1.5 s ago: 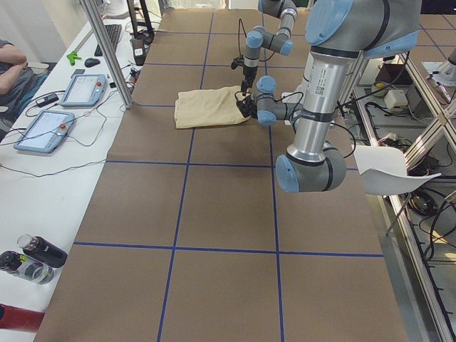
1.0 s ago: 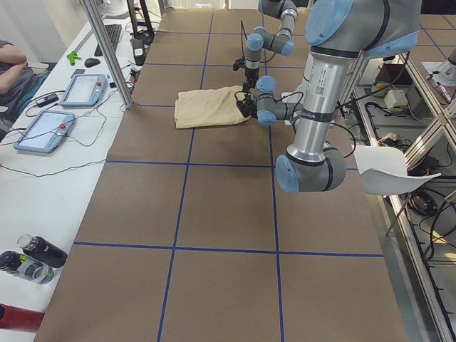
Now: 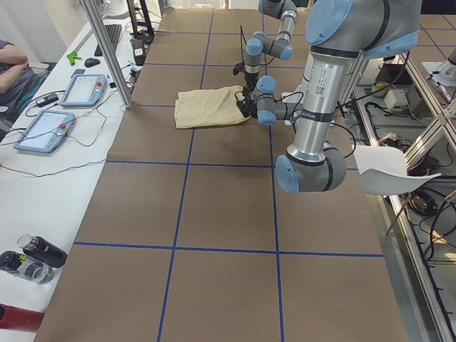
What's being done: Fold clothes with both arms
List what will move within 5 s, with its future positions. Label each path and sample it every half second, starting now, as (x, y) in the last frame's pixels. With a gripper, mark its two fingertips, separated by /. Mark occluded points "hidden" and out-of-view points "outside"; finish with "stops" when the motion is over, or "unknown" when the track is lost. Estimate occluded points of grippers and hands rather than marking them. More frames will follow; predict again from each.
pale yellow garment: (212, 108) (212, 108) (212, 108) (214, 107) (216, 106) (220, 105) (220, 105) (215, 105) (211, 106) (208, 107) (206, 107)
robot's left gripper: (249, 115)/(248, 114) (249, 114)/(248, 114) (249, 114)/(248, 114) (249, 114)/(248, 114) (249, 111)/(249, 111) (256, 107)/(255, 106) (257, 103)/(257, 102) (237, 97)/(237, 96) (216, 100)/(216, 99) (209, 102)/(209, 101) (201, 103)/(200, 103)
robot's right gripper: (247, 100)/(253, 92) (248, 100)/(253, 94) (249, 100)/(252, 95) (250, 97)/(251, 97) (252, 94)/(252, 94) (260, 92)/(260, 91) (254, 88)/(254, 88) (237, 80)/(238, 79) (220, 79)/(220, 79) (204, 82)/(204, 82) (200, 85)/(201, 85)

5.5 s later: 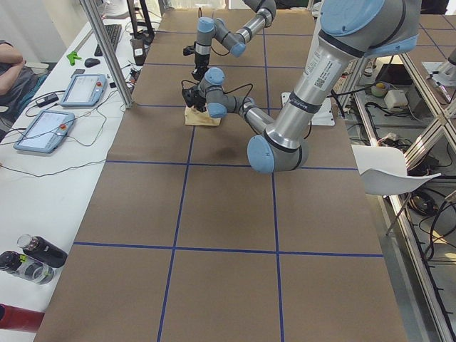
robot's left gripper: (194, 107)/(194, 107) (193, 109)/(193, 108) (193, 109)/(193, 109) (193, 110)/(192, 109) (196, 114)/(190, 100) (196, 117)/(191, 101) (197, 125)/(193, 108) (199, 130)/(195, 113) stops
robot's right gripper: (199, 86)/(199, 86) (197, 88)/(197, 88) (195, 89)/(196, 89) (195, 89)/(196, 89) (190, 88)/(198, 84) (194, 89)/(203, 85) (207, 100)/(210, 93) (207, 105)/(208, 95) (198, 106)/(199, 96) (185, 103)/(186, 93) (178, 98)/(180, 88)

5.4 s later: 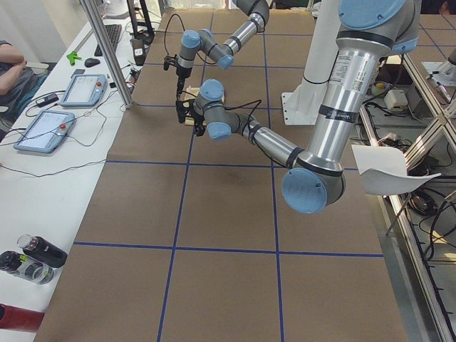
robot's left gripper: (195, 133)/(191, 115) (195, 133)/(192, 115) (196, 132)/(192, 114) (195, 133)/(191, 115) (195, 133)/(191, 116) (194, 133)/(190, 115) (188, 134)/(185, 115) (182, 147)/(183, 127) (173, 171)/(176, 150) (170, 195)/(175, 174) (175, 215)/(183, 194)
robot's right gripper: (178, 97)/(180, 87) (195, 103)/(195, 92) (195, 106)/(195, 95) (187, 106)/(188, 96) (180, 107)/(181, 96) (181, 109)/(182, 98) (176, 101)/(178, 91) (179, 78)/(181, 68) (194, 52)/(196, 43) (202, 40)/(204, 32) (209, 27)/(209, 18)

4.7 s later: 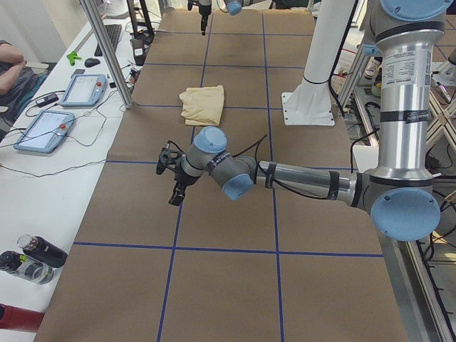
robot's left gripper: (171, 202)/(176, 181) (176, 226)/(184, 205) (183, 252)/(194, 229) (203, 255)/(209, 229) stops
robot's right gripper: (204, 35)/(206, 27) (214, 22)/(213, 13) (223, 15)/(223, 7) (232, 16)/(233, 10) (235, 17)/(236, 12) (232, 9)/(235, 4) (233, 5)/outside stops

